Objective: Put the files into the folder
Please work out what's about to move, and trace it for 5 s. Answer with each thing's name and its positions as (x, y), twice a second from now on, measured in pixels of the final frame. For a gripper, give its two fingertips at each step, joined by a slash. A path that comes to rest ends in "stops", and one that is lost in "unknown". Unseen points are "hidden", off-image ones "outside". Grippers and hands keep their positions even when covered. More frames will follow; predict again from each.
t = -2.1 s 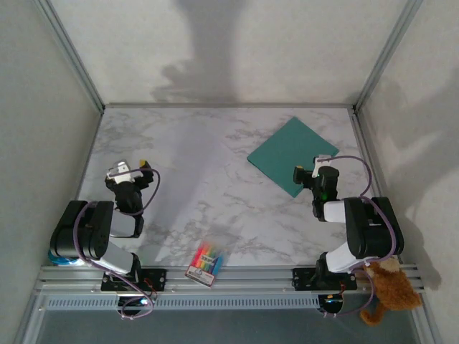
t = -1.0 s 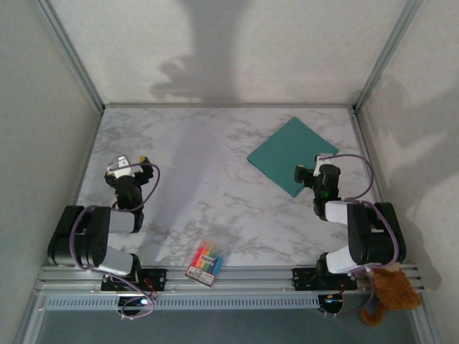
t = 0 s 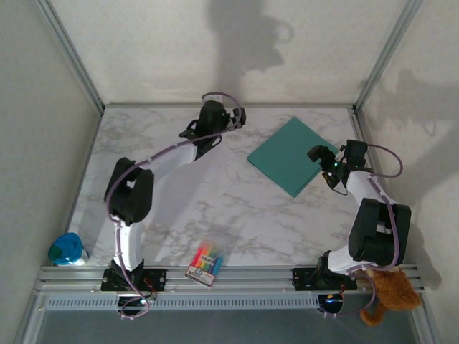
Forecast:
green folder: (293, 156) (293, 156) (293, 156) (293, 156) (293, 156) (293, 156) (294, 158) (294, 164) (291, 169) (288, 171) (285, 171)
robot's left gripper: (217, 114)/(240, 111) (242, 137)/(262, 134) (250, 146)/(267, 143) (254, 150)/(269, 147) (256, 151)/(271, 148) (257, 152)/(272, 149) (258, 158)/(272, 155) (263, 171)/(276, 167) (256, 187)/(270, 184) (246, 181)/(264, 179) (239, 165)/(255, 161)
robot's right gripper: (310, 155)/(322, 174) (305, 160)/(316, 178) (303, 161)/(313, 178) (303, 159)/(312, 176) (302, 158)/(312, 175) (299, 157)/(308, 173) (304, 149)/(311, 162) (303, 148)/(312, 162) (296, 151)/(304, 165) (290, 152)/(299, 166) (274, 137)/(283, 150)

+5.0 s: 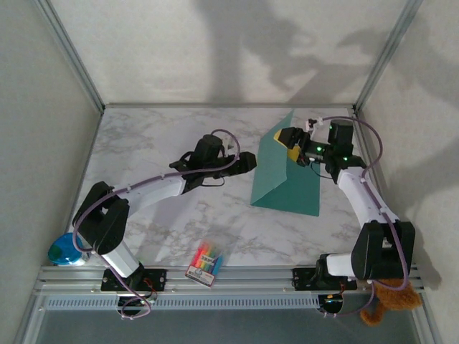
green folder: (285, 171) (284, 172) (280, 170) (276, 169) (269, 168) (260, 167) (259, 170) stops
robot's left gripper: (239, 166)/(255, 161) (240, 150)/(254, 144) (229, 152)/(239, 145) (224, 153)/(233, 148) (211, 155)/(222, 148) (212, 163)/(220, 158) (211, 181)/(215, 179) (204, 183)/(211, 179) (190, 176)/(201, 171) (163, 188)/(177, 177) (144, 212)/(158, 197)
robot's right gripper: (275, 138)/(283, 150) (251, 130)/(258, 143) (239, 129)/(245, 143) (232, 133)/(238, 146) (228, 135)/(234, 149) (228, 138)/(234, 152) (231, 141)/(239, 152) (235, 154)/(245, 165) (236, 156)/(246, 167) (217, 157)/(229, 166) (177, 169)/(191, 174)

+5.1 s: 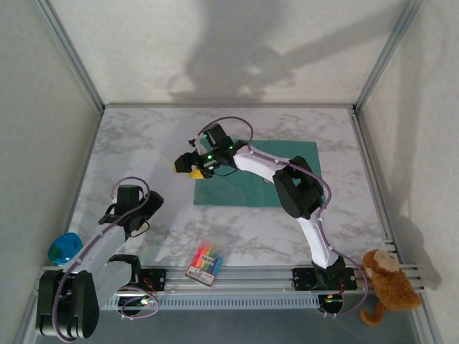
white paper sheets: (180, 173) (179, 173) (175, 177) (168, 184) stops
robot's left gripper: (142, 216)/(157, 200) (139, 214)/(152, 197) (132, 211)/(143, 193) (131, 211)/(142, 192) (131, 211)/(141, 191) (130, 210)/(141, 190) (116, 205)/(128, 183) (134, 208)/(146, 189) (137, 218)/(149, 200) stops
robot's right gripper: (175, 172)/(189, 176) (166, 186)/(181, 188) (167, 188)/(182, 189) (163, 195)/(178, 197) (159, 201)/(177, 205) (162, 203)/(181, 207) (162, 201)/(181, 205) (167, 183)/(184, 183) (172, 188)/(188, 188) (170, 189)/(186, 190) (169, 189)/(184, 190)

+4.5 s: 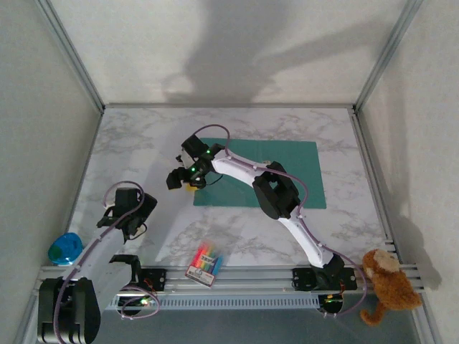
robot's left gripper: (136, 221)/(149, 202) (136, 221)/(149, 202) (137, 217)/(150, 198) (137, 217)/(149, 197) (135, 218)/(148, 198) (131, 221)/(144, 200) (132, 221)/(146, 201) (132, 221)/(145, 202) (132, 221)/(146, 201) (140, 217)/(151, 200) (142, 213)/(150, 200)
robot's right gripper: (170, 189)/(186, 190) (169, 189)/(184, 190) (168, 189)/(184, 190) (164, 191)/(179, 194) (161, 195)/(176, 197) (164, 193)/(180, 194) (165, 191)/(180, 194) (162, 191)/(177, 195) (158, 194)/(173, 198) stops

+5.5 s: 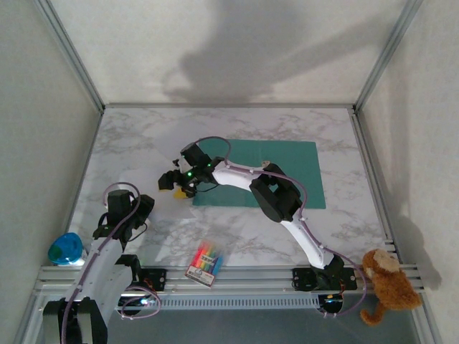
white paper sheets: (162, 186) (162, 185) (162, 181) (164, 171) (171, 162) (183, 158) (190, 161) stops
robot's left gripper: (145, 209)/(149, 201) (149, 206)/(152, 200) (149, 200)/(152, 194) (151, 182)/(153, 176) (154, 167)/(155, 161) (168, 165)/(169, 159) (172, 172)/(174, 166) (172, 172)/(174, 166) (171, 172)/(173, 167) (172, 173)/(173, 167) (171, 176)/(174, 166)
robot's right gripper: (160, 190)/(174, 196) (168, 179)/(183, 186) (180, 160)/(192, 170) (199, 162)/(206, 179) (201, 154)/(204, 173) (201, 146)/(202, 162) (202, 147)/(203, 157) (202, 155)/(203, 161) (202, 155)/(202, 161) (201, 155)/(201, 159) (202, 159)/(202, 159)

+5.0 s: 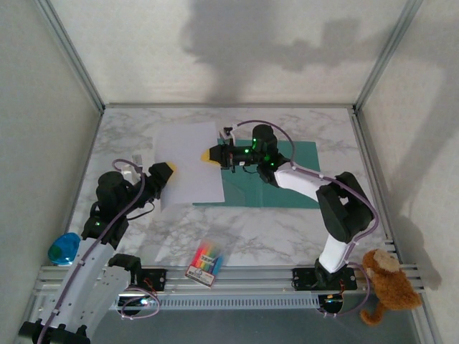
white paper sheets: (189, 164) (211, 156) (240, 143) (239, 142) (237, 138) (237, 134) (243, 136) (237, 140) (243, 144) (249, 147) (253, 150)
robot's left gripper: (171, 176)/(174, 166) (163, 177)/(171, 164) (169, 182)/(178, 169) (189, 185)/(201, 173) (202, 176)/(214, 166) (207, 180)/(219, 171) (204, 185)/(215, 176) stops
robot's right gripper: (202, 159)/(202, 159) (218, 149)/(218, 149) (237, 143)/(237, 143) (244, 146)/(244, 146) (242, 137)/(242, 137) (246, 135)/(246, 135) (245, 137)/(245, 137) (244, 137)/(244, 137) (251, 138)/(251, 138) (259, 142)/(259, 142) (258, 147)/(258, 147)

